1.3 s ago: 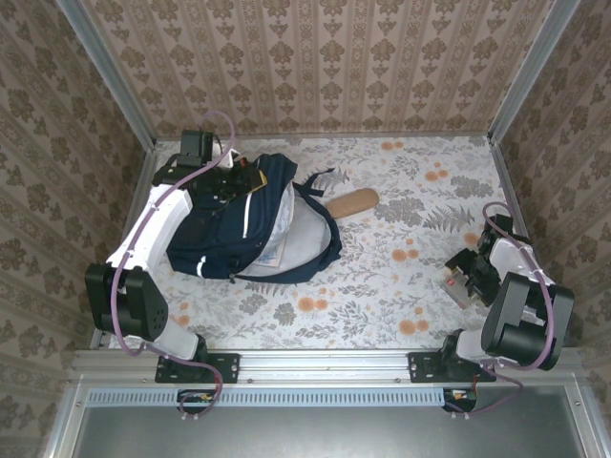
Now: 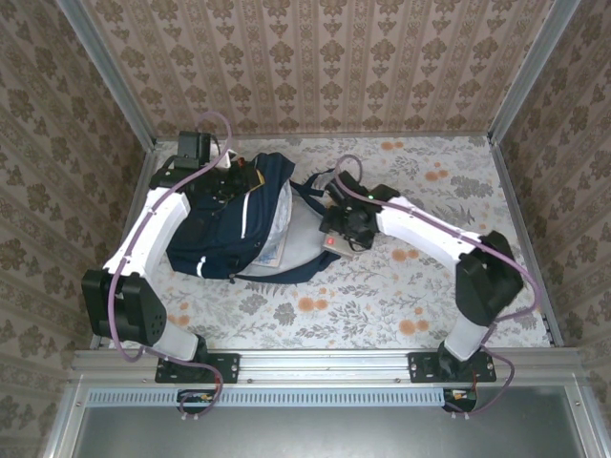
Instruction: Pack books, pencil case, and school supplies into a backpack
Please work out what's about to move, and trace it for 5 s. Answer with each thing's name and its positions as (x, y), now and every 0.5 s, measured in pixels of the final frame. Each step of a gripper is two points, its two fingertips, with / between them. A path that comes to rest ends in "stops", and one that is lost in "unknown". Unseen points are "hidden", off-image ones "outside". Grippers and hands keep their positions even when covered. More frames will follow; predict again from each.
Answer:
grey notebook with red label: (345, 238) (329, 235) (313, 231) (300, 230) (297, 235) stops
tan pencil case: (351, 203) (351, 203) (351, 203) (351, 203) (351, 203) (351, 203) (349, 201) (348, 196) (351, 196) (327, 205) (284, 219)
left gripper: (264, 181)/(260, 174) (262, 181)/(258, 174) (260, 181)/(256, 174) (259, 181)/(255, 174) (258, 181)/(254, 174) (257, 181)/(253, 174) (257, 181)/(253, 174) (257, 181)/(253, 174) (256, 181)/(252, 174) (252, 178)/(248, 171) (246, 173)/(242, 166)
right gripper: (322, 228)/(330, 233) (314, 216)/(321, 222) (306, 205)/(313, 211) (298, 196)/(304, 203) (292, 196)/(297, 204) (314, 195)/(327, 208) (327, 193)/(346, 207) (325, 190)/(348, 203) (332, 199)/(357, 208) (310, 212)/(334, 218) (269, 227)/(291, 232)

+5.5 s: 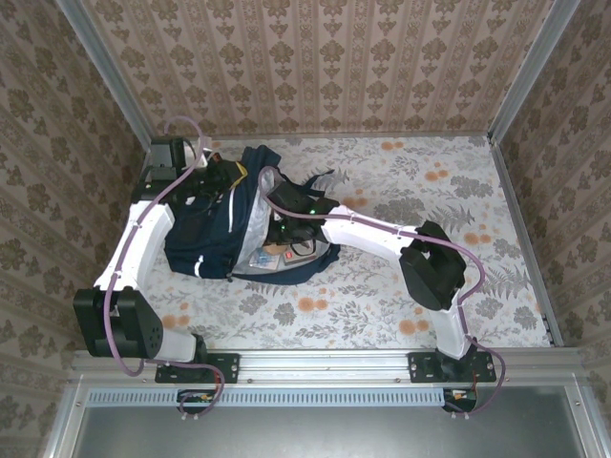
tan pencil case: (282, 230) (277, 242) (269, 251) (268, 252) (265, 255) (264, 261) (264, 262) (263, 262) (263, 260) hidden hidden
left gripper: (245, 173)/(241, 166) (241, 172)/(236, 165) (239, 172)/(234, 165) (239, 172)/(234, 165) (239, 172)/(234, 165) (239, 172)/(234, 165) (239, 172)/(234, 165) (240, 172)/(235, 165) (241, 173)/(236, 166) (253, 180)/(247, 170) (238, 212)/(230, 199)
right gripper: (268, 238)/(289, 240) (258, 253)/(277, 260) (252, 255)/(268, 266) (266, 230)/(273, 241) (265, 225)/(269, 234) (262, 232)/(265, 241) (263, 237)/(267, 246) (270, 275)/(276, 286) (279, 248)/(283, 260) (291, 241)/(293, 257) (295, 239)/(297, 256)

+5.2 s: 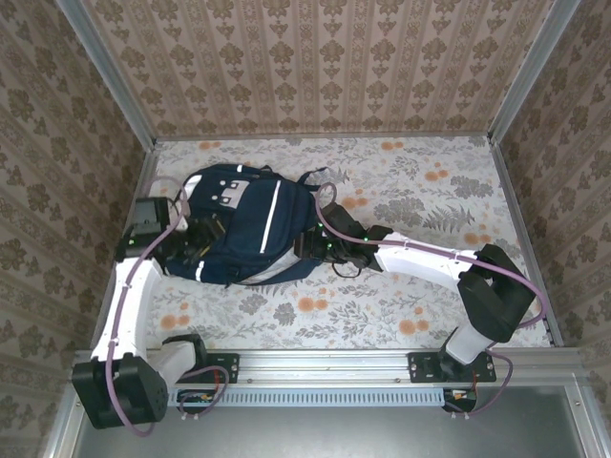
navy blue backpack: (243, 225) (244, 225) (246, 223) (252, 216) (264, 209) (271, 203) stops
left gripper: (224, 232)/(215, 217) (220, 272)/(212, 261) (223, 272)/(217, 264) (232, 265)/(228, 259) (255, 256)/(250, 250) (257, 248)/(253, 242) (257, 247)/(253, 241) (255, 247)/(251, 241) (252, 245)/(247, 239) (255, 240)/(250, 233) (256, 238)/(252, 231)
right gripper: (295, 239)/(297, 257) (288, 230)/(290, 244) (296, 234)/(297, 244) (304, 231)/(306, 240) (311, 225)/(314, 239) (271, 260)/(278, 255) (256, 261)/(264, 254) (255, 255)/(263, 249) (273, 253)/(280, 249) (274, 248)/(280, 245) (263, 245)/(270, 241)

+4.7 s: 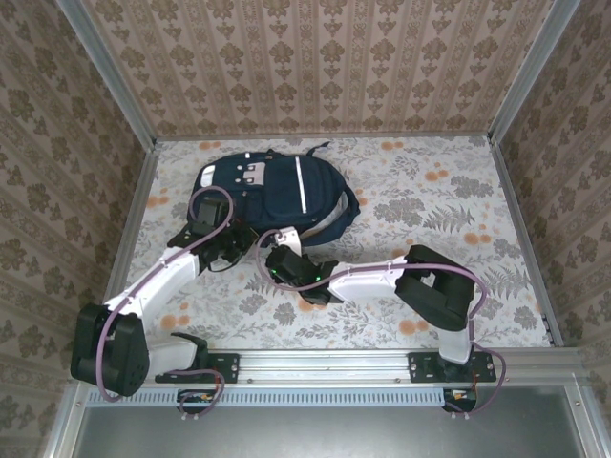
navy blue backpack: (271, 200) (271, 200) (271, 200) (271, 200) (264, 204) (257, 207) (250, 211) (249, 211) (244, 212) (239, 217) (235, 223)
left gripper: (257, 238)/(252, 231) (256, 238)/(251, 231) (253, 237)/(248, 230) (249, 237)/(243, 229) (250, 244)/(243, 235) (251, 251)/(243, 242) (252, 258)/(243, 248) (273, 264)/(267, 255) (259, 262)/(254, 254) (230, 264)/(225, 256) (196, 256)/(194, 249)
right gripper: (269, 246)/(276, 242) (259, 244)/(266, 240) (265, 244)/(272, 240) (283, 245)/(289, 241) (284, 254)/(290, 256) (286, 262)/(291, 271) (287, 271)/(292, 286) (290, 270)/(295, 285) (294, 263)/(300, 278) (296, 263)/(303, 278) (271, 278)/(281, 292)

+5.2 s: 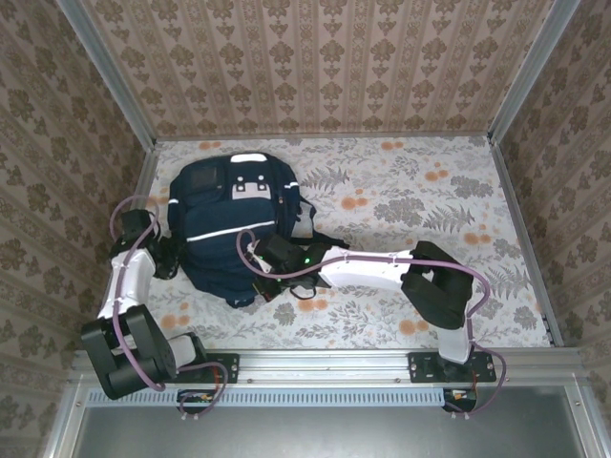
navy blue backpack: (234, 225) (235, 225) (235, 225) (235, 227) (232, 227) (228, 225) (246, 221) (272, 214) (289, 207) stops
left gripper: (184, 250)/(182, 243) (206, 261)/(201, 254) (227, 272)/(221, 264) (233, 279)/(225, 271) (225, 277)/(216, 270) (220, 275)/(212, 268) (220, 270)/(212, 263) (255, 262)/(248, 252) (286, 247)/(280, 234) (252, 225)/(245, 205) (208, 227)/(202, 204)
right gripper: (256, 286)/(267, 301) (256, 287)/(268, 301) (257, 287)/(268, 301) (269, 274)/(279, 288) (283, 249)/(291, 262) (287, 228)/(293, 239) (308, 228)/(313, 239) (331, 213)/(335, 225) (350, 194)/(351, 207) (372, 193)/(370, 212) (405, 205)/(404, 227)

